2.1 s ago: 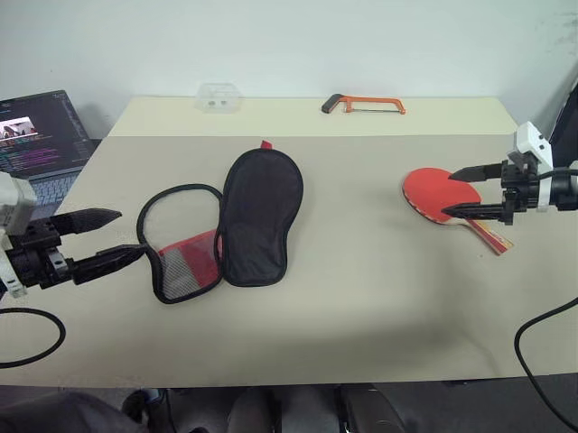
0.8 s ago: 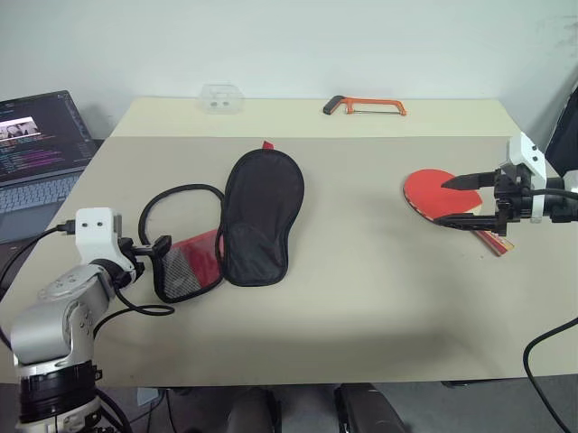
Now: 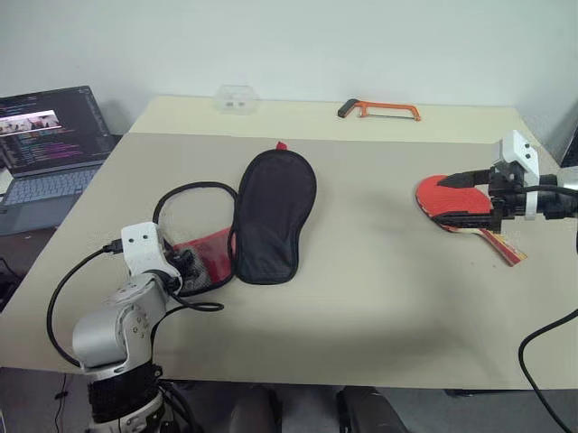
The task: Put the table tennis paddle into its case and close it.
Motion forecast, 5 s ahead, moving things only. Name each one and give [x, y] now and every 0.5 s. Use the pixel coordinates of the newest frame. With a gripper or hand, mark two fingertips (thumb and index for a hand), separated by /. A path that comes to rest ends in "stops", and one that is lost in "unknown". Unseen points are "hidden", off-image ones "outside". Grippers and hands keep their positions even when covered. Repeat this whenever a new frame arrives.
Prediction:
red and black paddle case: [238, 225] [287, 207] [334, 201] [350, 194] [353, 185] [356, 178] [375, 179] [367, 178] [360, 183] stops
blue and white plush zipper charm: hidden [297, 196] [312, 194] [319, 189] [323, 183] [328, 179] stops
left gripper: [172, 252]/[191, 254] [221, 222]/[227, 224] [268, 201]/[273, 203] [285, 189]/[290, 191] [295, 180]/[301, 182] [310, 174]/[315, 176] [346, 173]/[352, 175] [322, 171]/[329, 173] [298, 173]/[320, 177] [297, 181]/[318, 190] [304, 199]/[321, 219]
right gripper: [437, 183]/[431, 218] [433, 181]/[426, 216] [433, 180]/[426, 216] [435, 176]/[427, 212] [438, 172]/[429, 208] [440, 169]/[431, 205] [440, 168]/[430, 204] [436, 166]/[426, 202] [456, 172]/[435, 198] [500, 200]/[467, 212] [519, 225]/[488, 235]

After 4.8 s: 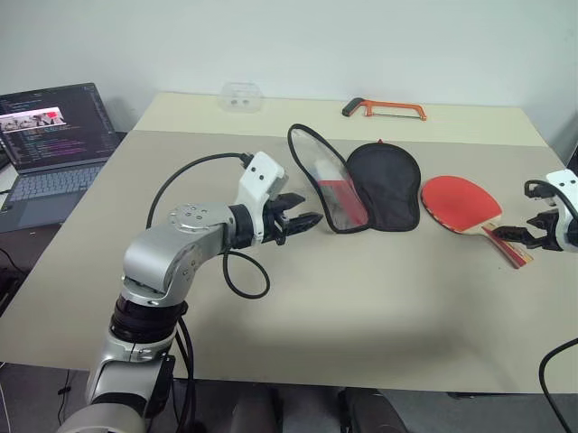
red table tennis paddle: [469, 213] [464, 212] [459, 212] [461, 211] [467, 209] [451, 194] [415, 178] [378, 163] [372, 162] [375, 165] [377, 167]
left gripper: [305, 198]/[323, 216] [303, 200]/[319, 222] [301, 202]/[314, 228] [297, 199]/[311, 224] [291, 195]/[305, 219] [288, 196]/[302, 220] [287, 200]/[302, 224] [286, 203]/[302, 228] stops
right gripper: [527, 222]/[492, 232] [509, 229]/[483, 238] [492, 236]/[473, 244] [487, 238]/[477, 242] [488, 237]/[481, 240] [467, 222]/[462, 225] [427, 206]/[422, 209] [387, 189]/[383, 193] [382, 187]/[376, 191] [385, 188]/[378, 193] [394, 188]/[378, 199]

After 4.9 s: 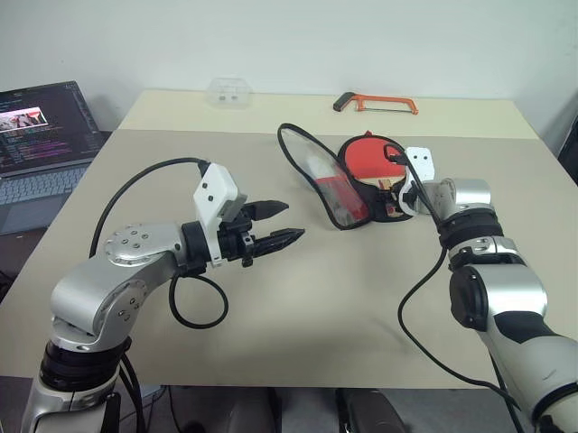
red and black paddle case: [350, 177] [353, 178] [356, 178] [364, 177] [378, 176] [388, 176] [387, 176] [381, 175] [372, 174] [367, 174] [360, 174]
red table tennis paddle: [377, 167] [381, 168] [385, 169] [388, 170] [388, 170] [387, 170] [387, 170] [381, 169] [371, 168] [366, 168] [360, 167]
blue and white plush zipper charm: [321, 173] [324, 173] [327, 173] [329, 173] [329, 173] [329, 173] [328, 175] [322, 175] [312, 174] [309, 175] [307, 175]
left gripper: [289, 206]/[305, 231] [284, 202]/[301, 222] [280, 198]/[297, 214] [323, 183]/[342, 198] [373, 171]/[393, 189] [369, 175]/[390, 195] [316, 182]/[338, 209] [292, 194]/[314, 226] [286, 209]/[307, 244] stops
right gripper: [391, 188]/[375, 196] [403, 190]/[389, 210] [416, 193]/[404, 224] [423, 191]/[409, 227] [431, 185]/[413, 219] [441, 176]/[421, 208] [434, 178]/[423, 190] [423, 180]/[417, 185] [410, 183]/[404, 189] [396, 183]/[390, 191] [385, 180]/[376, 190]

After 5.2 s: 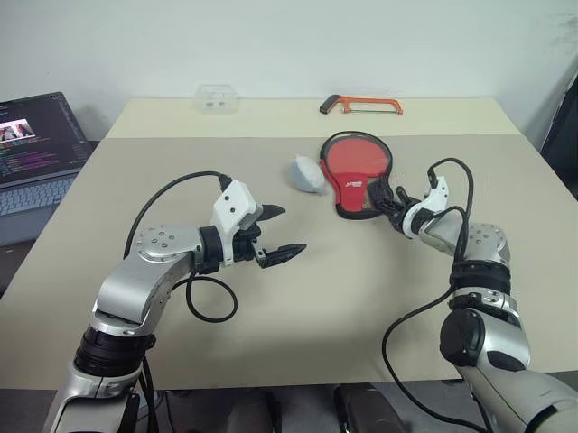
red and black paddle case: [357, 173] [359, 174] [359, 211] [351, 257] [350, 284] [351, 301] [349, 305] [349, 305] [359, 309] stops
red table tennis paddle: [357, 167] [359, 168] [359, 204] [349, 247] [347, 271] [348, 286] [347, 290] [347, 290] [358, 292] stops
blue and white plush zipper charm: [307, 175] [308, 174] [302, 183] [302, 191] [321, 200] [323, 213] [307, 210] [314, 209] [328, 209] [324, 208] [333, 205]
left gripper: [286, 210]/[307, 245] [288, 211]/[309, 247] [289, 214]/[308, 249] [288, 216]/[307, 251] [288, 216]/[307, 252] [288, 219]/[306, 255] [289, 218]/[304, 256] [282, 200]/[303, 234] [291, 185]/[311, 216] [307, 197]/[322, 226] [325, 196]/[337, 217]
right gripper: [380, 179]/[370, 189] [377, 184]/[370, 191] [369, 253]/[366, 259] [367, 308]/[365, 316] [370, 340]/[368, 348] [370, 362]/[369, 371] [379, 343]/[377, 359] [428, 265]/[424, 309] [339, 236]/[319, 268] [336, 247]/[316, 274] [340, 246]/[320, 273]

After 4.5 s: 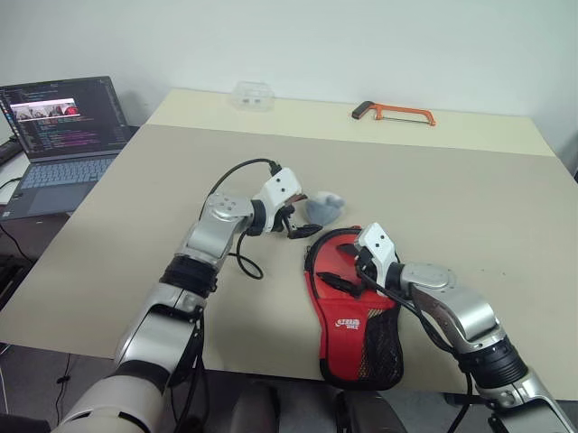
blue and white plush zipper charm: [324, 208] [333, 205] [342, 201] [362, 196] [386, 213] [401, 227] [399, 228] [397, 229] [396, 227] [352, 207] [312, 193]
white VR controller: hidden hidden hidden [22, 198] [15, 277] [5, 325] hidden hidden hidden hidden hidden
left gripper: [307, 197]/[322, 226] [325, 196]/[337, 217] [343, 196]/[352, 207] [368, 196]/[373, 201] [392, 213]/[395, 219] [403, 227]/[405, 234] [393, 227]/[396, 234] [384, 227]/[387, 234] [387, 232]/[388, 239] [363, 208]/[368, 214] [349, 162]/[368, 197]
right gripper: [336, 247]/[316, 274] [340, 246]/[320, 273] [344, 246]/[323, 271] [346, 246]/[325, 271] [345, 249]/[323, 275] [338, 255]/[316, 282] [330, 255]/[309, 286] [323, 256]/[303, 289] [327, 257]/[307, 292] [342, 257]/[327, 290] [342, 258]/[327, 292]
human hand on the left: outside outside outside [8, 217]/[66, 200] [20, 269]/[78, 270] [16, 300]/[70, 312] outside outside outside outside outside

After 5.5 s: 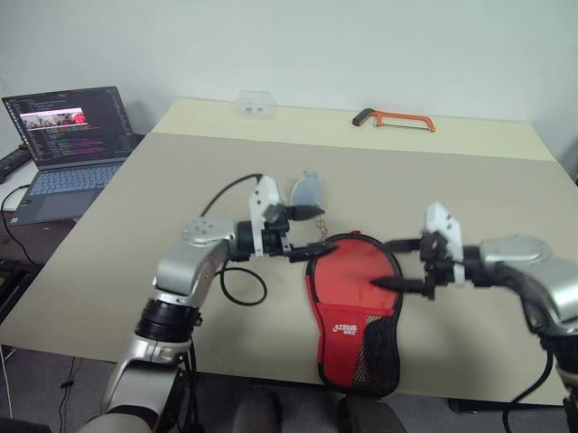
blue and white plush zipper charm: [307, 192] [300, 194] [299, 195] [301, 195] [314, 194] [348, 195] [384, 204] [419, 227] [440, 257] [436, 250] [437, 252]
left gripper: [325, 211]/[339, 245] [347, 245]/[370, 275] [344, 245]/[367, 273] [345, 246]/[367, 274] [347, 247]/[369, 275] [350, 249]/[372, 277] [353, 250]/[374, 280] [356, 252]/[377, 282] [357, 253]/[377, 286] stops
right gripper: [379, 246]/[369, 281] [357, 166]/[334, 182] [320, 199]/[300, 208] [310, 214]/[301, 217] [332, 202]/[327, 205] [368, 206]/[364, 209] [405, 216]/[399, 221] [435, 246]/[431, 252] [439, 273]/[436, 279] [438, 268]/[440, 292] [443, 219]/[442, 257]

